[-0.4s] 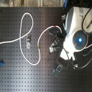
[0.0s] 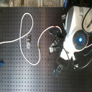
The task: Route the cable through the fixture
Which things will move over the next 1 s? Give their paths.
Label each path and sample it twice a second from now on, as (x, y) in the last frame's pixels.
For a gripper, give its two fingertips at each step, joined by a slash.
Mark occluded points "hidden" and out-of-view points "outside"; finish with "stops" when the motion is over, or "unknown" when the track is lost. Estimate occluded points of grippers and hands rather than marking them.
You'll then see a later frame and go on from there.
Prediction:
robot's right gripper: (65, 43)/(66, 42) (65, 41)/(66, 40) (63, 41)/(63, 40)

